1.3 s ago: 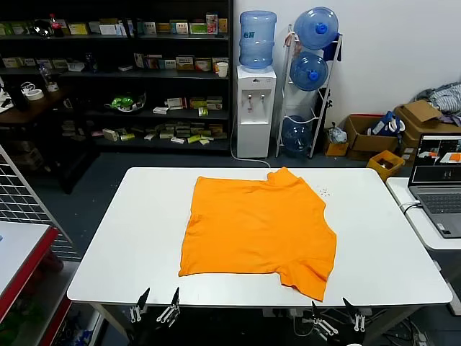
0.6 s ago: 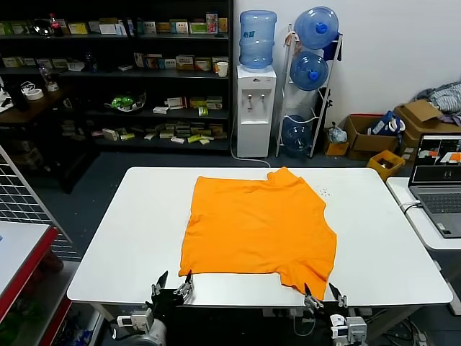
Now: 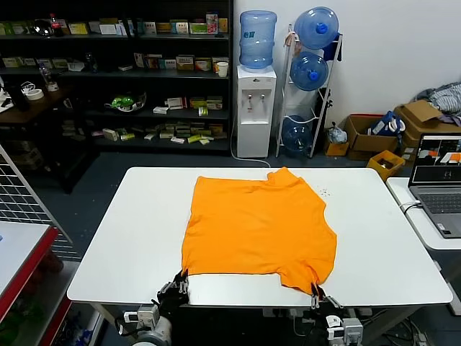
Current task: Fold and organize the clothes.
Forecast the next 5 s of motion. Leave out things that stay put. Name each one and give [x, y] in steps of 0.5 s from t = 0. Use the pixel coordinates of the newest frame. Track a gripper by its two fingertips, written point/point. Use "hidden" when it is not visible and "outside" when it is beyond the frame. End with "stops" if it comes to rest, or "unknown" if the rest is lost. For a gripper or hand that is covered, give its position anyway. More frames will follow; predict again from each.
orange T-shirt: [260, 229] [259, 228] [259, 228] [258, 227] [258, 227] [259, 227] [259, 227] [259, 228] [259, 233] [260, 246] [260, 254]
left gripper: [184, 270]/[187, 270] [183, 258]/[187, 259] [183, 246]/[186, 247] [183, 234]/[185, 235] [178, 241]/[187, 242] [173, 249]/[189, 248] [170, 254]/[190, 254] [176, 254]/[184, 254] [176, 256]/[179, 256] [168, 261]/[175, 261] [165, 251]/[177, 251]
right gripper: [312, 283]/[316, 283] [314, 268]/[317, 268] [315, 253]/[318, 253] [317, 237]/[320, 237] [318, 244]/[328, 243] [319, 251]/[336, 250] [322, 256]/[342, 255] [331, 256]/[340, 255] [338, 259]/[343, 259] [343, 266]/[353, 265] [332, 254]/[348, 253]

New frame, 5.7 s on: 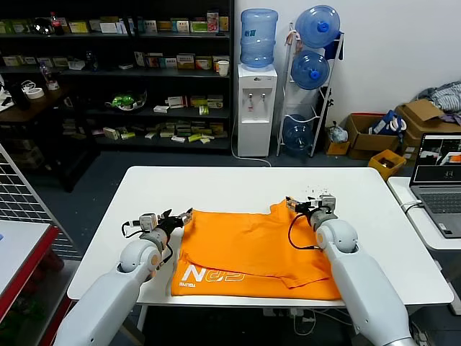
orange T-shirt: [260, 254] [260, 254] [260, 254] [260, 256] [260, 261] [259, 270] [259, 270] [259, 270] [258, 269] [240, 268] [187, 262]
left gripper: [171, 209]/[192, 208] [179, 210]/[193, 210] [188, 212]/[195, 212] [191, 215]/[194, 215] [188, 222]/[191, 222] [188, 240]/[192, 241] [177, 259]/[197, 260] [174, 263]/[195, 263] [177, 264]/[187, 262] [165, 256]/[167, 256] [116, 240]/[118, 241]
right gripper: [286, 197]/[308, 197] [288, 200]/[302, 200] [289, 203]/[296, 202] [295, 209]/[297, 209] [305, 220]/[308, 220] [315, 243]/[318, 243] [315, 257]/[338, 256] [316, 262]/[345, 261] [315, 263]/[345, 262] [312, 259]/[342, 258] [303, 252]/[331, 252]

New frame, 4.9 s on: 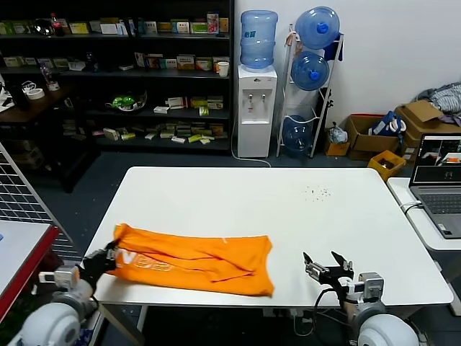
orange T-shirt: [191, 262] [174, 261] [196, 262] [201, 263] [201, 263] [201, 263] [201, 263] [202, 263] [196, 261] [171, 255] [120, 244]
left gripper: [117, 241]/[119, 241] [111, 238]/[114, 239] [189, 244]/[191, 246] [215, 244]/[218, 246] [197, 240]/[214, 238] [158, 253]/[180, 251] [150, 255]/[169, 255] [159, 256]/[168, 255] [159, 247]/[163, 247] [138, 235]/[140, 236] [91, 221]/[93, 223]
right gripper: [303, 252]/[331, 252] [303, 252]/[331, 252] [305, 263]/[334, 265] [304, 265]/[333, 266] [300, 264]/[328, 264] [297, 262]/[325, 263] [297, 262]/[324, 263] [297, 263]/[325, 264] [298, 262]/[325, 263] [297, 260]/[325, 261] [296, 258]/[323, 259]

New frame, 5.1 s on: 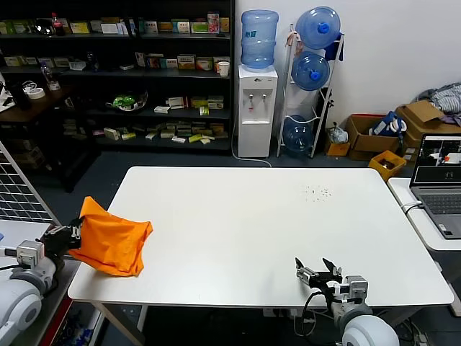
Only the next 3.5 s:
orange T-shirt: [110, 242] [115, 241] [202, 248] [234, 249] [257, 251] [263, 254] stops
left gripper: [81, 218]/[84, 220] [111, 220]/[113, 222] [229, 227]/[231, 229] [268, 231]/[270, 235] [288, 231]/[291, 235] [240, 230]/[252, 231] [163, 243]/[189, 243] [142, 256]/[171, 258]
right gripper: [295, 257]/[323, 258] [301, 261]/[328, 262] [306, 268]/[335, 271] [312, 265]/[340, 268] [320, 261]/[349, 263] [331, 254]/[361, 254] [334, 252]/[365, 249] [332, 254]/[364, 250]

